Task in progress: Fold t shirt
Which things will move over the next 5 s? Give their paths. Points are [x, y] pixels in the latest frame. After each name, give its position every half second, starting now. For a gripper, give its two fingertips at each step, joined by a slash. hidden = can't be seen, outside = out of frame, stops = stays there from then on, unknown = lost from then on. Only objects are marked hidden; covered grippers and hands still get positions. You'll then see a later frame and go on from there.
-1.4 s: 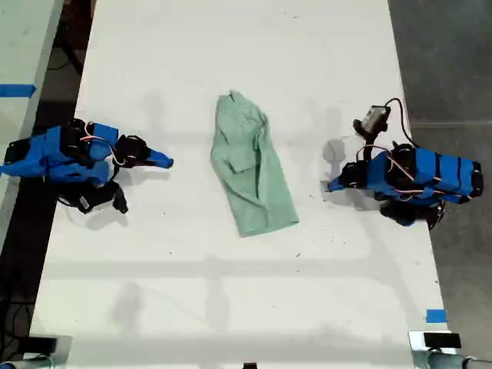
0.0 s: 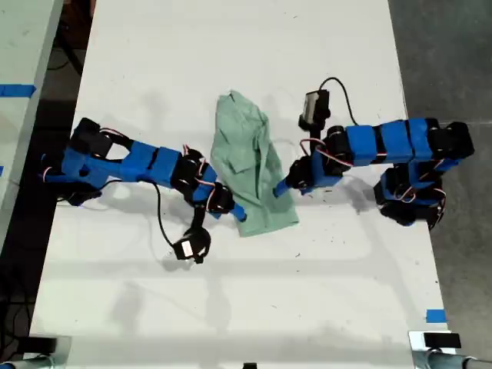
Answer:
green t-shirt: [251, 167] [251, 167] [248, 168] [244, 168] [239, 168] [236, 162] [237, 149] [241, 143] stops
robot's left gripper: [225, 216]/[240, 218] [231, 227]/[244, 229] [234, 230]/[234, 230] [227, 236]/[228, 236] [222, 244]/[222, 244] [206, 163]/[206, 163] [202, 124]/[204, 123] [197, 93]/[199, 92] [148, 86]/[148, 86] [148, 152]/[148, 152] [163, 183]/[163, 183]
robot's right gripper: [296, 189]/[315, 190] [294, 202]/[313, 202] [288, 208]/[306, 208] [283, 221]/[290, 221] [265, 232]/[267, 232] [247, 164]/[248, 164] [262, 115]/[266, 117] [285, 98]/[307, 107] [336, 99]/[337, 100] [339, 161]/[340, 161] [334, 180]/[334, 180]

